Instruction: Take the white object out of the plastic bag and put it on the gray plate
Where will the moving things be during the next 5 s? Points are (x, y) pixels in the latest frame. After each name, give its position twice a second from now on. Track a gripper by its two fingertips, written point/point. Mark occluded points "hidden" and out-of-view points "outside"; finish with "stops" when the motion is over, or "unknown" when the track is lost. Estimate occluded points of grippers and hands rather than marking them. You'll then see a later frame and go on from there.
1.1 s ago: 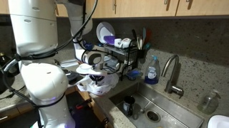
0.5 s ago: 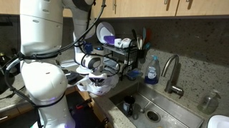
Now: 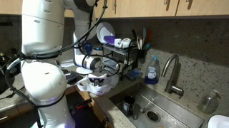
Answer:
gripper: (99, 85)/(95, 85) (97, 86)/(97, 86) (98, 86)/(97, 86) (99, 84)/(98, 84) (98, 85)/(94, 85) (100, 86)/(93, 86) (98, 87)/(95, 87) (97, 87)/(97, 87) (97, 84)/(96, 84) (96, 82)/(96, 82) (96, 82)/(96, 82)

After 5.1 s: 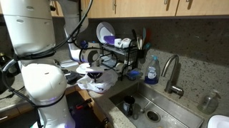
small white object: (96, 84) (95, 79) (88, 75) (80, 70) (73, 66) hidden hidden hidden (71, 70) hidden hidden
gripper: (96, 81)/(96, 81) (95, 77)/(95, 77) (92, 72)/(91, 72) (84, 68)/(84, 68) (73, 65)/(72, 65) (68, 66)/(68, 66) (67, 69)/(67, 69) (70, 71)/(70, 71) (72, 70)/(72, 70) (72, 70)/(72, 70) (74, 70)/(70, 69)

